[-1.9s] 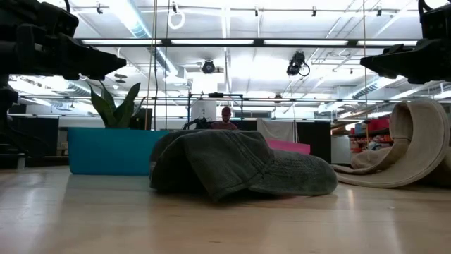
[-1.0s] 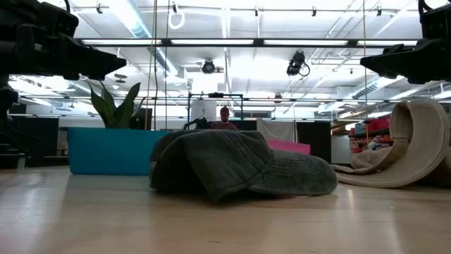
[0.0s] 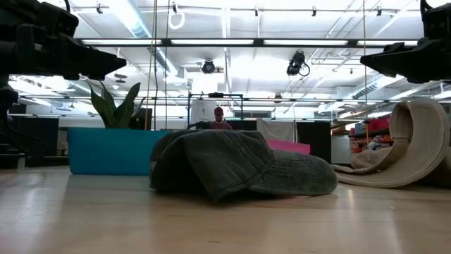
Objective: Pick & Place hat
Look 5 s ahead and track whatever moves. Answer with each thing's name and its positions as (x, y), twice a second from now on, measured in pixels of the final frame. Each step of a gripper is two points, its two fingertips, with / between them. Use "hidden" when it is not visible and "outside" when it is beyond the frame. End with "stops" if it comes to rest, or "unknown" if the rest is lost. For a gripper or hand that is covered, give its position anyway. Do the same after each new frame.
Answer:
beige cap: (403, 147) (403, 147) (403, 147) (403, 147) (403, 147) (403, 147) (403, 147) (403, 147) (403, 147) (403, 147) (378, 141)
robot's right gripper: (371, 62)/(359, 61) (371, 62)/(360, 61) outside outside outside outside outside (419, 41)/(414, 59) outside (450, 99)/(447, 115) (407, 88)/(395, 104)

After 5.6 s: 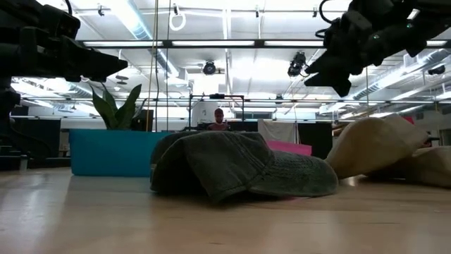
beige cap: (372, 147) (372, 147) (372, 147) (372, 147) (372, 147) (358, 138) (319, 103) (287, 62) (275, 61) (267, 83) (260, 105)
dark gray denim cap: (237, 168) (237, 168) (237, 168) (237, 168) (237, 168) (232, 168) (225, 168) stops
robot's right gripper: (303, 70)/(302, 81) (318, 59)/(314, 75) (342, 64)/(327, 74) (373, 112)/(351, 112) (366, 133)/(346, 131) (358, 133)/(357, 133) (318, 54)/(318, 54) (278, 22)/(278, 23) (288, 46)/(288, 46) (267, 67)/(267, 67) (254, 88)/(254, 88)

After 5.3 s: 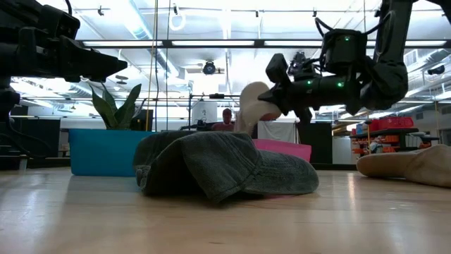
beige cap: (255, 119) (261, 126) (267, 136) (271, 143) (270, 143) (269, 145) (268, 151) hidden hidden hidden hidden
robot's right gripper: (256, 97)/(257, 98) (255, 101)/(261, 108) (269, 107)/(286, 109) (278, 107)/(292, 104) (279, 121)/(289, 119) (277, 131)/(285, 131) (274, 146)/(281, 145) (272, 141)/(279, 141) (291, 119)/(298, 121) (321, 119)/(328, 123) (348, 138)/(357, 139)

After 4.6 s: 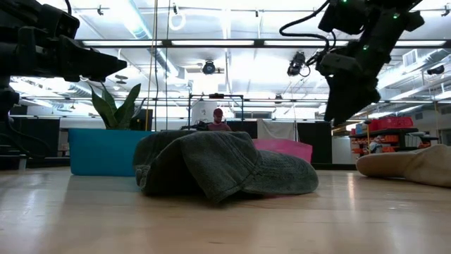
beige cap: (417, 166) (417, 166) (418, 165) (420, 164) (392, 144) (307, 80) (282, 66) (277, 81) (262, 100) (260, 115) (262, 129)
robot's right gripper: (326, 120)/(334, 125) (349, 143)/(359, 144) (361, 163)/(375, 160) (376, 161)/(377, 161) (333, 126)/(333, 126) (275, 34)/(275, 34) (299, 27)/(299, 27) (290, 48)/(290, 49) (270, 68)/(270, 68) (266, 101)/(266, 102) (269, 116)/(269, 117)

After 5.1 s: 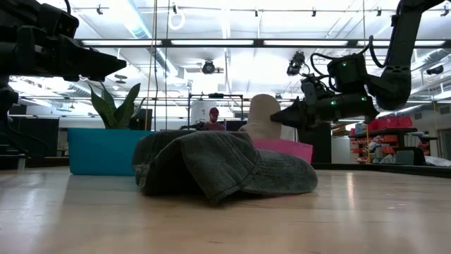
beige cap: (262, 131) (268, 136) (273, 140) stops
robot's right gripper: (270, 118)/(270, 119) (286, 119)/(290, 122) (295, 107)/(303, 110) (288, 123)/(295, 124) (283, 153)/(288, 152) (304, 144)/(306, 142) (295, 116)/(297, 115) (292, 109)/(295, 110) (266, 80)/(267, 83) (268, 15)/(267, 21) outside

